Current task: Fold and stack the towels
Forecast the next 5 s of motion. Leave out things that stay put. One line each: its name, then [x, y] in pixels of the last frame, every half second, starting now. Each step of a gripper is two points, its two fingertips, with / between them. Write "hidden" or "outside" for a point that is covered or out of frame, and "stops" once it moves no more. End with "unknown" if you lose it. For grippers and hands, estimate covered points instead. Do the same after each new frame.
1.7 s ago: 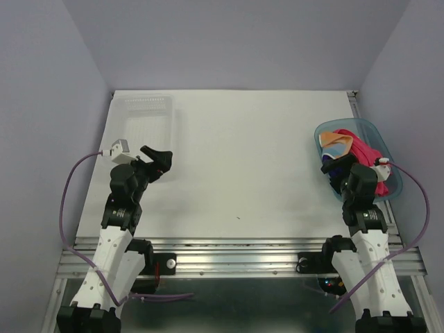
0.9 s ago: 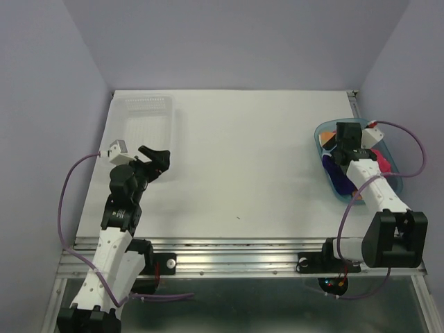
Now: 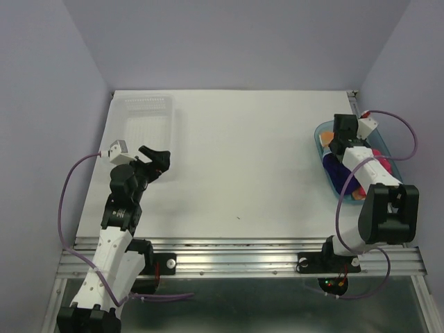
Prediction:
orange polka-dot towel: [336, 145] [342, 137] [334, 118] [317, 92] [268, 126] [248, 178] [250, 178] [250, 178] [252, 178] [243, 168] [241, 141]
purple towel: [342, 173] [347, 171] [344, 175] [334, 184] stops
robot's left gripper: [151, 162]/[167, 152] [153, 163]/[169, 153] [155, 163]/[171, 153] [157, 163]/[173, 153] [159, 162]/[175, 153] [182, 165]/[198, 159] [205, 173]/[224, 170] [197, 191]/[215, 185] [213, 185]/[213, 185] [206, 152]/[206, 152] [203, 94]/[203, 94]
robot's right gripper: [341, 146]/[347, 151] [352, 129]/[352, 129] [378, 77]/[378, 77] [353, 5]/[353, 5] [267, 96]/[267, 96] [279, 187]/[282, 188] [286, 181]/[299, 188] [286, 192]/[299, 199] [280, 198]/[292, 204] [285, 183]/[285, 183] [292, 137]/[292, 137]

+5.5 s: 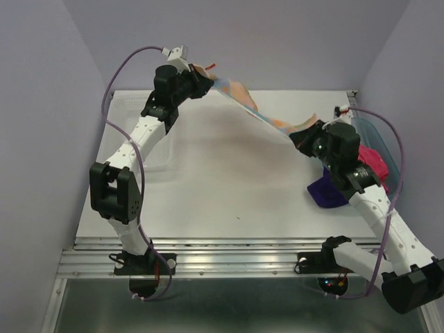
orange polka-dot towel: [248, 105] [243, 171] [243, 171] [243, 171] [243, 171] [243, 171] [243, 171] [243, 172] [245, 175] stops
white plastic basket: [139, 133] [132, 132] stops
robot's left gripper: [212, 81]/[212, 81] [187, 132]/[204, 125] [218, 158]/[237, 157] [249, 214]/[265, 227] [247, 227]/[259, 237] [250, 229]/[254, 232] [252, 229]/[252, 229] [249, 233]/[249, 233] [251, 235]/[251, 235] [263, 239]/[263, 239] [247, 199]/[247, 199]
robot's right gripper: [291, 134]/[291, 134] [228, 202]/[249, 204] [259, 178]/[281, 187] [280, 184]/[300, 197] [284, 189]/[304, 202] [284, 190]/[303, 203] [286, 190]/[305, 203] [291, 200]/[302, 207] [301, 204]/[301, 204] [308, 186]/[308, 186] [295, 172]/[295, 172]

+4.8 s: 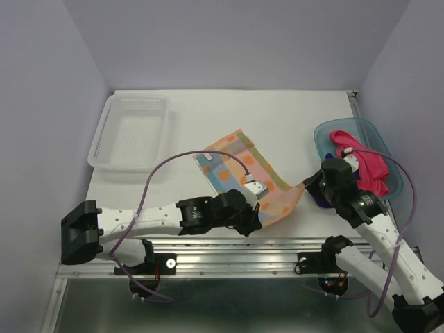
orange polka-dot towel: [248, 180] [244, 174] [241, 168] [240, 168] [237, 166] stops
robot's left gripper: [261, 225]/[261, 225] [232, 186]/[232, 186] [211, 167]/[211, 167] [205, 159]/[205, 159] [202, 156]/[202, 156] [198, 156]/[201, 155] [194, 150]/[211, 147] [218, 191]/[237, 196] [226, 194]/[240, 199] [226, 195]/[239, 199] [233, 200]/[233, 200]
robot's right gripper: [306, 181]/[306, 181] [277, 147]/[277, 147] [259, 133]/[259, 133] [253, 131]/[253, 131] [248, 128]/[248, 128] [244, 128]/[246, 129] [240, 126]/[255, 132] [263, 167]/[282, 176] [265, 168]/[283, 178] [264, 170]/[281, 179] [267, 172]/[281, 179]

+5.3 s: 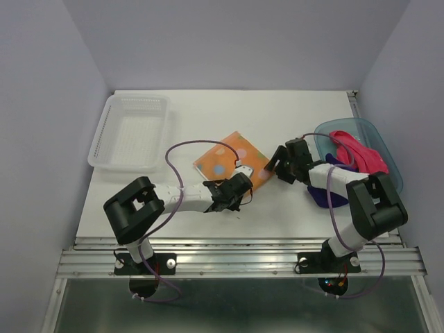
orange polka-dot towel: [234, 166] [236, 169] [243, 177] [245, 180] [245, 179] [242, 178] [241, 177] stops
robot's left gripper: [235, 203]/[235, 203] [236, 204]/[236, 204] [245, 214]/[245, 214] [255, 212]/[255, 212] [245, 203]/[245, 203] [235, 196]/[235, 196] [223, 190]/[223, 190] [217, 189]/[217, 189] [200, 192]/[220, 192] [201, 194]/[221, 191] [210, 204]/[226, 193]
robot's right gripper: [265, 168]/[278, 176] [272, 169]/[278, 173] [282, 175]/[282, 175] [290, 166]/[290, 166] [279, 157]/[279, 157] [264, 146]/[264, 146] [257, 145]/[257, 145] [251, 146]/[251, 146] [244, 140]/[254, 142] [250, 143]/[272, 148] [268, 153]/[288, 162]

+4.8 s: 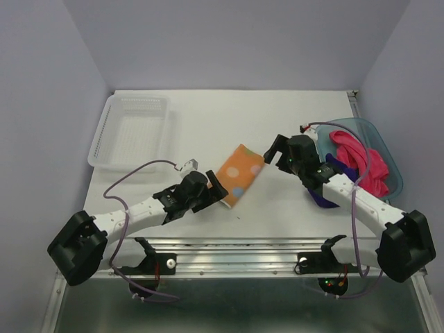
orange polka-dot towel: [239, 176] [240, 174] [242, 168] [233, 165] [219, 165] [194, 164] [173, 160] [161, 156] [144, 155] stops
robot's left gripper: [209, 201]/[227, 192] [217, 199]/[228, 190] [223, 189]/[223, 189] [211, 179]/[211, 179] [190, 164]/[190, 164] [172, 154]/[172, 154] [173, 134]/[173, 134] [156, 127]/[156, 127] [133, 129]/[133, 129] [125, 120]/[125, 120] [124, 120]/[124, 120]
robot's right gripper: [265, 154]/[286, 162] [272, 154]/[292, 164] [276, 152]/[296, 162] [281, 149]/[301, 160] [282, 148]/[303, 158] [285, 147]/[306, 158] [292, 145]/[313, 157] stops

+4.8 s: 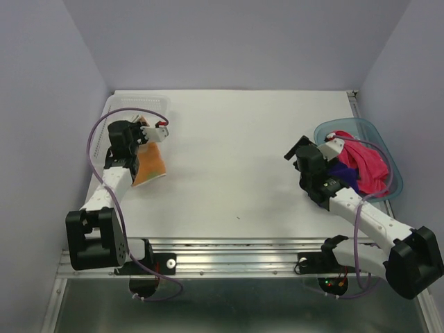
orange polka-dot towel: [145, 153] [140, 152] [139, 144] stops
purple towel: [334, 184] [334, 184] [334, 184] [334, 184] [334, 184] [334, 184] [334, 184] [334, 184] [332, 178] [320, 134] [243, 148]
robot's left gripper: [126, 122]/[126, 122] [125, 128]/[125, 128] [127, 124]/[127, 124] [130, 122]/[130, 122] [128, 109]/[136, 126] [104, 47]/[132, 65] [189, 106]/[211, 105] [172, 122]/[196, 115] [173, 120]/[197, 114] [171, 121]/[195, 115] [162, 137]/[185, 129]
robot's right gripper: [294, 147]/[314, 161] [295, 147]/[314, 160] [294, 147]/[314, 161] [293, 148]/[313, 161] [293, 148]/[312, 162] [291, 151]/[311, 164] [302, 150]/[322, 164] [338, 161]/[354, 181] [341, 174]/[341, 174] [352, 118]/[352, 119] [255, 108]/[260, 108]

